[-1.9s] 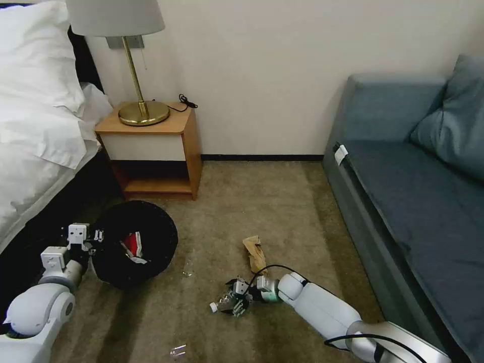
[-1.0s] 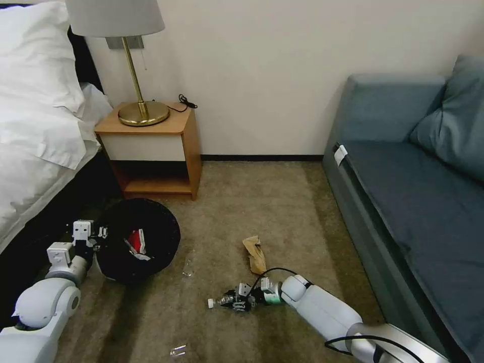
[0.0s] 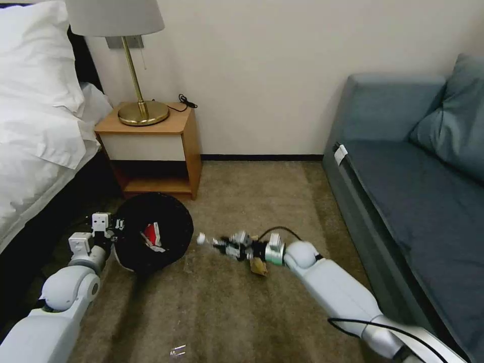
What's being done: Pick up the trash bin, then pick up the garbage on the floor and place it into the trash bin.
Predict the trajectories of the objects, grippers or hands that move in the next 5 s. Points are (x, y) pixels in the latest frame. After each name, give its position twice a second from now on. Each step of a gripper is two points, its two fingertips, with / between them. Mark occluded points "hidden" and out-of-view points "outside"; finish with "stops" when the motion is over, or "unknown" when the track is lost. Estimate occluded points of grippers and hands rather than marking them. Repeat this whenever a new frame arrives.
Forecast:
trash bin with black liner: (153, 232) (158, 229) (163, 226) (161, 228) (160, 229) (157, 231) (153, 234) (150, 237) (150, 242) (150, 248) (151, 249)
clear plastic bottle with white cap: (222, 246) (191, 228) (160, 211) (154, 235) (152, 239) (148, 241) (145, 243) (141, 245) (141, 250) (142, 255) (143, 256)
robot's left gripper: (122, 213)/(124, 213) (136, 207)/(138, 207) (135, 206)/(137, 206) (132, 209)/(133, 209) (130, 209)/(132, 209) (130, 210)/(132, 210) (126, 212)/(128, 212) (117, 217)/(119, 217) (117, 223)/(119, 223) (118, 227)/(120, 227) (116, 229)/(118, 229)
robot's right gripper: (216, 237)/(214, 242) (189, 202)/(187, 206) (156, 202)/(151, 209) (166, 201)/(150, 221) (207, 208)/(189, 227) (233, 222)/(215, 238) (240, 233)/(222, 248) (237, 241)/(219, 256) (254, 240)/(236, 255) (262, 244)/(245, 258) (262, 250)/(245, 263)

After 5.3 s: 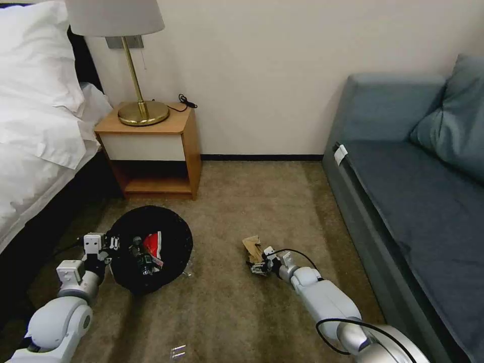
trash bin with black liner: (150, 250) (154, 248) (156, 249) (161, 248) (172, 246) (172, 241) (173, 243) (171, 241) (164, 233) (159, 234) (150, 237)
clear plastic bottle with white cap: (142, 256) (145, 255) (147, 255) (153, 255) (164, 253) (166, 249) (168, 251) hidden hidden hidden hidden
crumpled brown paper bag: (256, 255) (255, 255) (253, 252) (252, 229) (235, 207) (188, 210) (169, 225) (166, 245) (164, 236) (161, 238) (150, 242)
robot's left gripper: (117, 229)/(119, 229) (121, 228)/(123, 228) (123, 229)/(125, 229) (131, 225)/(133, 225) (142, 226)/(144, 226) (144, 221)/(146, 221) (143, 223)/(145, 223) (142, 223)/(144, 223) (132, 224)/(133, 223) (127, 231)/(128, 230) (116, 239)/(125, 232)
robot's right gripper: (264, 251)/(248, 263) (257, 257)/(248, 262) (252, 257)/(252, 257) (252, 233)/(252, 233) (235, 210)/(235, 210) (182, 223)/(182, 223) (168, 235)/(168, 235) (174, 228)/(163, 243) (202, 183)/(182, 203) (218, 198)/(199, 217) (214, 204)/(196, 224)

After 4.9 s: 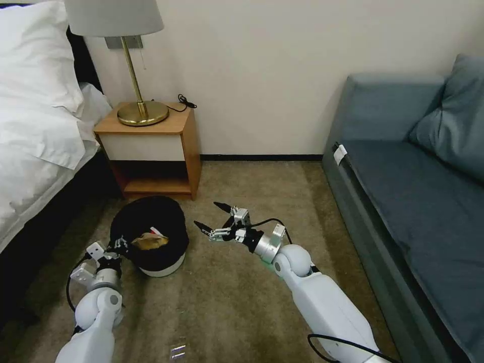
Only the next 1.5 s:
robot's left gripper: (118, 238)/(124, 233) (104, 240)/(126, 228) (88, 228)/(121, 219) (90, 218)/(128, 212)
robot's right gripper: (215, 204)/(197, 223) (220, 203)/(201, 221) (259, 196)/(236, 203) (290, 195)/(267, 197)

